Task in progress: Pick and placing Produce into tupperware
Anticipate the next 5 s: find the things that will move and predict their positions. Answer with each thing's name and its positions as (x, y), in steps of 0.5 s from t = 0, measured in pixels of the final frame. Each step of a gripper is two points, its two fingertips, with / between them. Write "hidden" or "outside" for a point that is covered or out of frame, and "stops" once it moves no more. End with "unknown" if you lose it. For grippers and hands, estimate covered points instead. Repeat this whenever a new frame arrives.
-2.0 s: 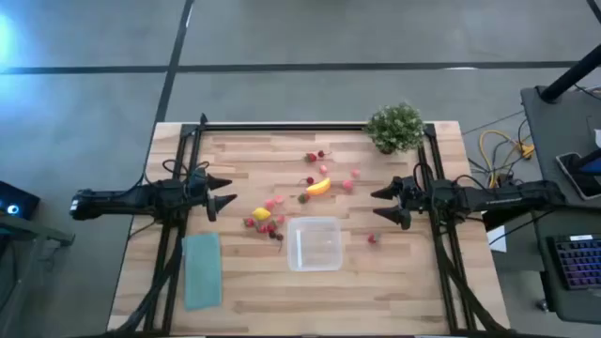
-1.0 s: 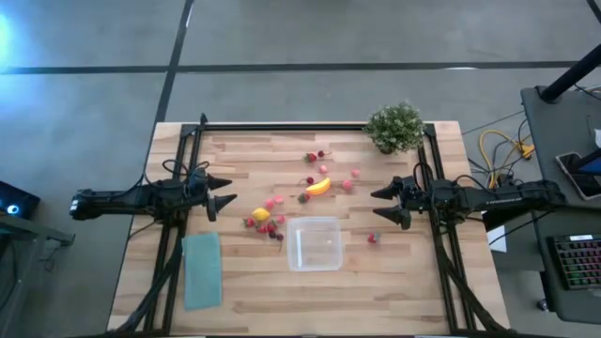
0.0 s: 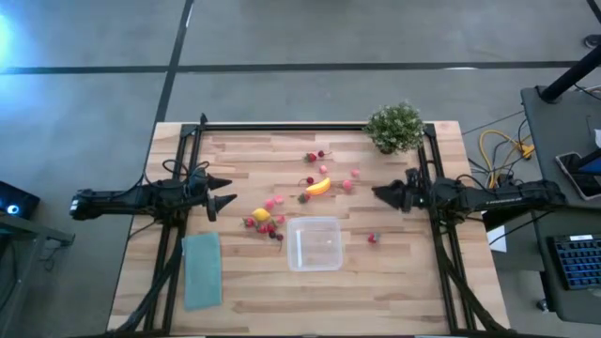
robot's left gripper: (232, 184)/(237, 196) (232, 184)/(237, 196) (232, 182)/(236, 197) (233, 174)/(230, 177) (222, 156)/(224, 159) (224, 155)/(225, 159) (229, 162)/(227, 165) (232, 164)/(230, 168) stops
robot's right gripper: (373, 192)/(372, 188) (381, 166)/(381, 169) (408, 140)/(399, 137) (380, 132)/(391, 130) (398, 146)/(408, 146) (414, 185)/(425, 188) (414, 186)/(424, 192) (389, 181)/(399, 181) (396, 180)/(406, 177) (406, 188)/(416, 187) (409, 179)/(419, 180)

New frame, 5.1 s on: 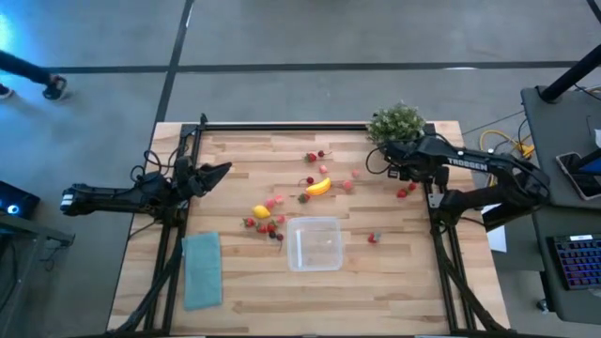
red cherry: (411, 187) (411, 187) hidden hidden hidden hidden hidden hidden hidden (298, 260) (297, 260)
robot's left gripper: (234, 166)/(233, 169) (234, 165)/(233, 169) (233, 165)/(233, 168) (233, 164)/(232, 167) (233, 164)/(232, 167) (232, 163)/(232, 166) (233, 163)/(233, 166) (233, 164)/(233, 167) (240, 175)/(239, 180) (248, 206)/(249, 215) (256, 193)/(256, 208)
robot's right gripper: (409, 178)/(419, 180) (410, 182)/(420, 184) (411, 188)/(420, 189) (409, 184)/(417, 184) (411, 184)/(418, 184) (408, 182)/(413, 183) (374, 178)/(380, 178) (339, 223)/(345, 219) (333, 230)/(338, 224) (330, 199)/(341, 191) (355, 178)/(367, 170)

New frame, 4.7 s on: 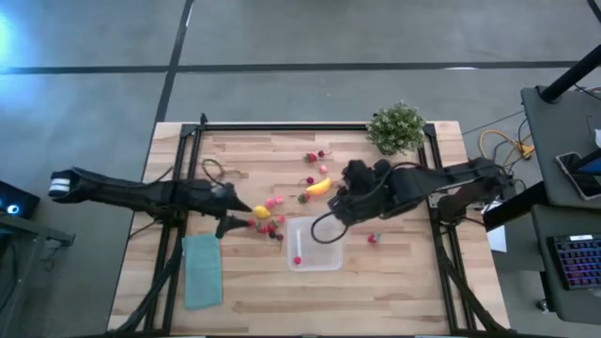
red cherry: (297, 260) (297, 260) (297, 260) (297, 260) (297, 260) (297, 260) (297, 260) (302, 246) (309, 239) (315, 232) (321, 224)
yellow lemon: (261, 212) (261, 212) (261, 212) hidden (270, 204) (290, 218) (305, 233) (303, 226) (305, 233) (307, 240) (309, 247)
robot's left gripper: (253, 212)/(251, 225) (262, 203)/(259, 218) (266, 206)/(263, 221) (265, 209)/(262, 220) (271, 199)/(270, 212) (294, 215)/(291, 227) (308, 229)/(304, 240) (308, 221)/(305, 233) (306, 220)/(303, 234) (296, 206)/(294, 225) (273, 197)/(274, 213)
robot's right gripper: (340, 186)/(352, 177) (359, 177)/(371, 169) (372, 174)/(384, 167) (378, 174)/(390, 167) (378, 174)/(390, 167) (378, 176)/(390, 169) (378, 177)/(390, 171) (378, 177)/(390, 170) (378, 177)/(391, 170) (379, 178)/(391, 170) (390, 210)/(399, 201)

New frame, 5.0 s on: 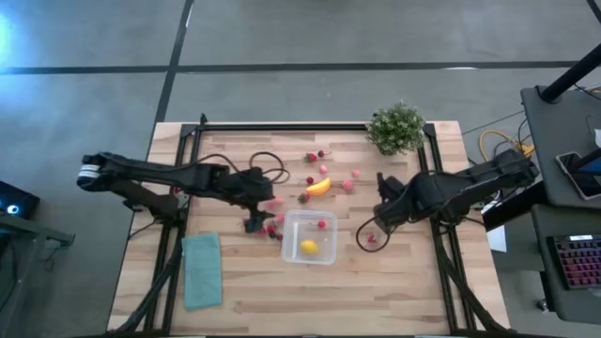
red strawberry: (373, 238) hidden hidden hidden hidden hidden hidden (321, 248) stops
robot's left gripper: (273, 197)/(274, 213) (254, 197)/(257, 211) (254, 196)/(259, 210) (256, 199)/(261, 213) (257, 199)/(261, 213) (258, 199)/(262, 213) (261, 197)/(265, 211) (260, 196)/(264, 211) (260, 197)/(264, 211) (261, 196)/(264, 211) (260, 192)/(265, 206)
robot's right gripper: (390, 210)/(399, 201) (382, 234)/(385, 222) (377, 245)/(377, 233) (373, 245)/(373, 233) (374, 242)/(374, 233) (354, 242)/(356, 233) (317, 240)/(320, 231) (317, 232)/(325, 215) (369, 204)/(387, 200) (392, 198)/(407, 204) (397, 190)/(411, 197)

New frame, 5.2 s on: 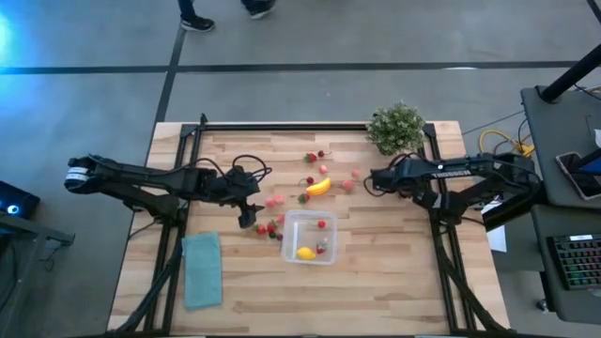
small pink peach: (269, 203) (269, 203) (269, 203) (269, 203) (269, 203) (271, 201) (282, 211) (294, 229) stops
robot's left gripper: (260, 191)/(264, 206) (260, 190)/(264, 206) (267, 199)/(267, 215) (269, 196)/(270, 211) (272, 199)/(273, 208) (272, 200)/(272, 206) (284, 208)/(283, 214) (293, 221)/(291, 230) (290, 198)/(288, 214) (275, 183)/(275, 198) (269, 177)/(271, 193)
robot's right gripper: (400, 188)/(413, 196) (394, 184)/(408, 191) (392, 184)/(406, 190) (392, 184)/(406, 190) (391, 185)/(405, 190) (390, 185)/(404, 190) (385, 183)/(399, 188) (381, 184)/(395, 188) (393, 187)/(408, 192) (395, 191)/(409, 197) (395, 191)/(409, 197)

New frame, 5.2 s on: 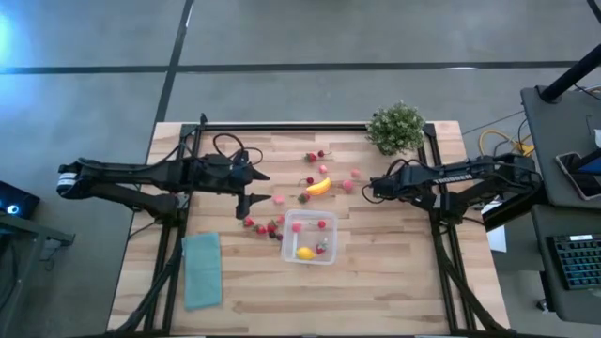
robot's left gripper: (269, 178)/(270, 194) (269, 178)/(271, 194) (262, 180)/(264, 196) (249, 178)/(251, 193) (246, 184)/(247, 198) (242, 191)/(244, 205) (252, 193)/(254, 207) (275, 197)/(275, 211) (279, 193)/(281, 206) (282, 198)/(283, 209) (284, 197)/(284, 201)
robot's right gripper: (396, 191)/(409, 196) (396, 192)/(404, 196) (386, 189)/(394, 191) (346, 203)/(353, 201) (320, 225)/(326, 220) (316, 228)/(328, 217) (318, 207)/(332, 196) (337, 191)/(352, 181) (349, 191)/(364, 183) (354, 191)/(369, 184) (354, 191)/(369, 183)

